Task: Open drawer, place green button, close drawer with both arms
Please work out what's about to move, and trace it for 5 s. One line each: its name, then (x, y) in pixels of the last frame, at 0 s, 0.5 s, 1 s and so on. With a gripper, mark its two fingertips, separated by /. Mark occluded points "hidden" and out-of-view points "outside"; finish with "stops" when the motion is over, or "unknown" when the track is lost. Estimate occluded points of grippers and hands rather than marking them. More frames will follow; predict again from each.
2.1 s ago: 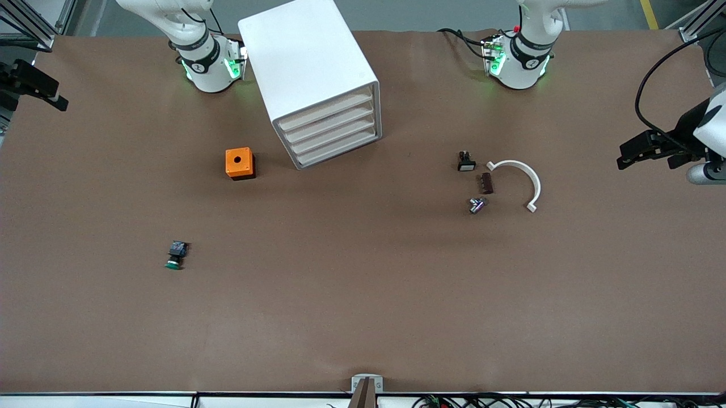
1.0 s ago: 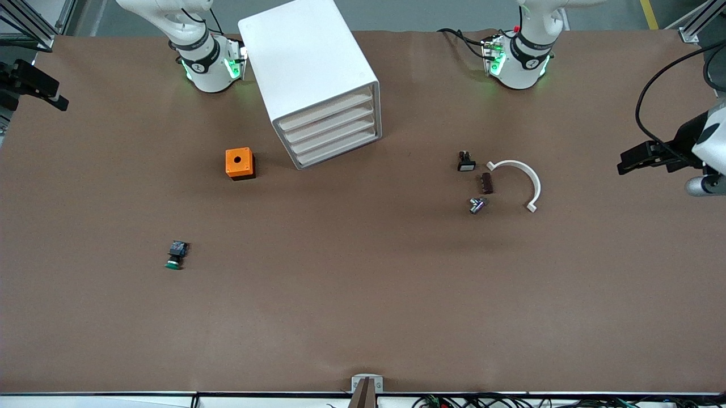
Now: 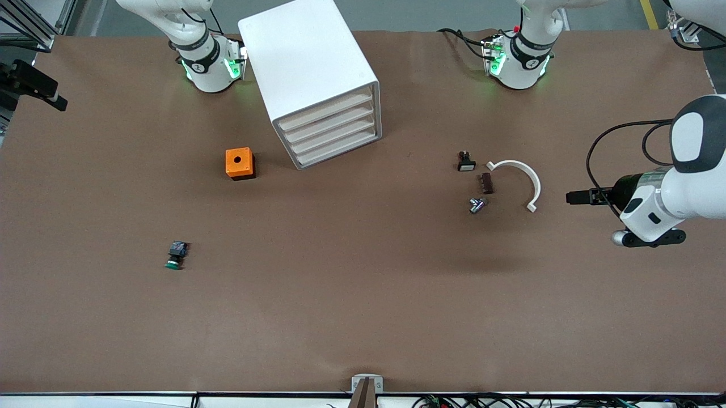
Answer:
robot's left gripper: (569, 199)/(604, 196) (535, 207)/(566, 195) (493, 207)/(519, 184) (465, 207)/(485, 181) (432, 199)/(446, 171) (403, 190)/(409, 161) (381, 172)/(382, 147) (366, 156)/(367, 132) (361, 141)/(361, 126) (357, 126)/(358, 114) (357, 119)/(357, 114)
robot's right gripper: (17, 106)/(64, 106) (17, 108)/(64, 108) (19, 106)/(66, 106) (21, 106)/(69, 106) (23, 107)/(70, 107) (41, 118)/(86, 118) (73, 188)/(114, 188) (75, 231)/(112, 235) (111, 246)/(144, 252) (134, 248)/(164, 254) (148, 248)/(177, 254)

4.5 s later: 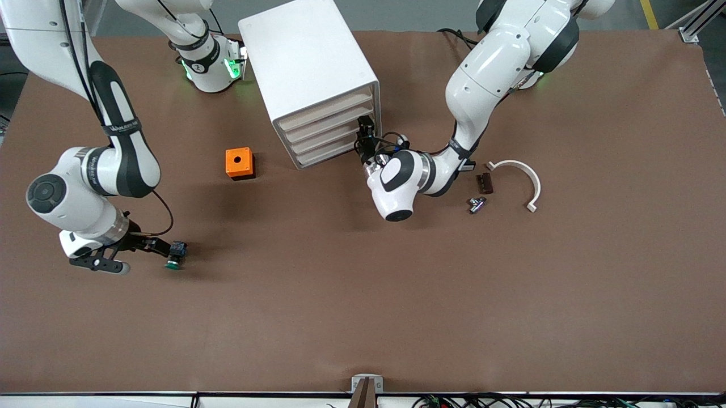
green push button: (177, 255) (177, 255) (177, 255) (177, 255) (180, 253) (183, 252) (217, 237) (275, 212) (325, 180) (347, 162) (351, 160)
white drawer: (334, 145) (334, 145) (334, 146) (335, 147) (338, 152) (341, 157) stops
robot's left gripper: (357, 126)/(358, 114) (357, 119)/(357, 114) (358, 121)/(358, 118) (366, 136)/(366, 133) (374, 156)/(374, 152) (378, 165)/(378, 160) (380, 176)/(382, 157) (378, 186)/(385, 161) (378, 199)/(390, 172) (381, 204)/(400, 178) (388, 229)/(411, 206)
robot's right gripper: (134, 248)/(164, 254) (148, 248)/(177, 254) (157, 247)/(185, 252) (162, 247)/(189, 252) (168, 246)/(188, 251) (175, 242)/(187, 246) (215, 233)/(225, 241) (284, 205)/(291, 216) (336, 168)/(342, 179) (352, 152)/(358, 163) (354, 151)/(360, 162)

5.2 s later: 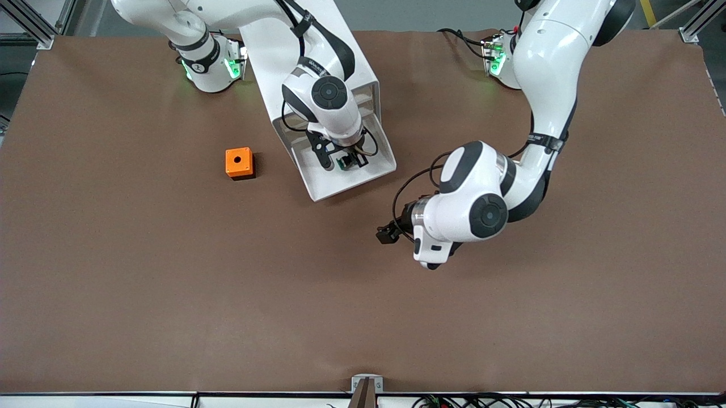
white drawer: (343, 159) (343, 159) (343, 159) (343, 159) (343, 159) (343, 159) (342, 157) (338, 152) (335, 147) stops
robot's left gripper: (381, 231)/(406, 209) (376, 234)/(402, 216) (370, 225)/(396, 209) (373, 223)/(399, 206) (371, 219)/(396, 203) (354, 202)/(380, 187) (347, 194)/(373, 180) (335, 179)/(362, 168) (328, 169)/(356, 159) (322, 158)/(349, 148) (317, 150)/(343, 139)
robot's right gripper: (354, 151)/(360, 162) (347, 146)/(360, 170) (334, 157)/(358, 178) (308, 182)/(340, 192) (238, 214)/(274, 220) (158, 228)/(195, 232) (115, 217)/(154, 223) (61, 190)/(105, 196) (35, 169)/(79, 178) (26, 151)/(71, 160) (29, 152)/(73, 161)

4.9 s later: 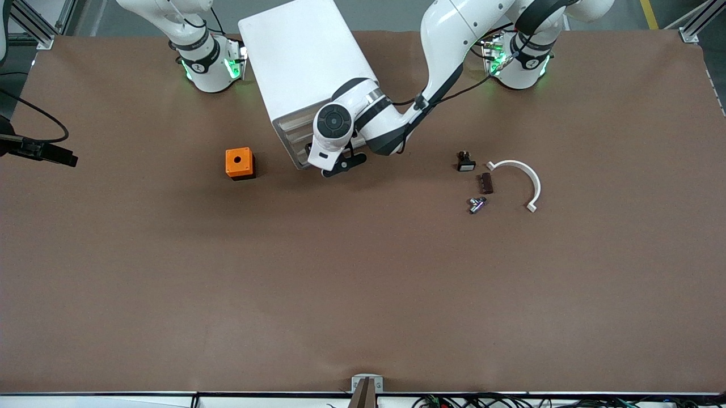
robot's left gripper: (317, 150)/(343, 139) (317, 150)/(343, 139) (317, 155)/(343, 143) (329, 180)/(355, 164) (350, 204)/(374, 185) (370, 222)/(393, 201) (389, 236)/(411, 214) (410, 237)/(435, 216) (450, 216)/(482, 199) (503, 187)/(540, 179) (559, 158)/(597, 154)
robot's right gripper: (29, 152)/(73, 161) (28, 155)/(72, 164) (14, 150)/(60, 159) outside/(44, 153) outside/(44, 143) outside/(45, 128) outside/(40, 123) stops

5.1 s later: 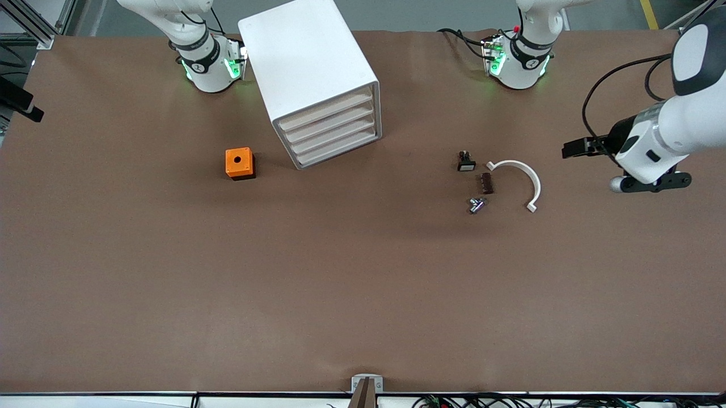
robot's left gripper: (564, 154)/(603, 151) (593, 163)/(632, 160) (597, 175)/(637, 172) (600, 179)/(641, 176) (608, 180)/(649, 177) (616, 180)/(658, 177) (632, 174)/(677, 171) stops

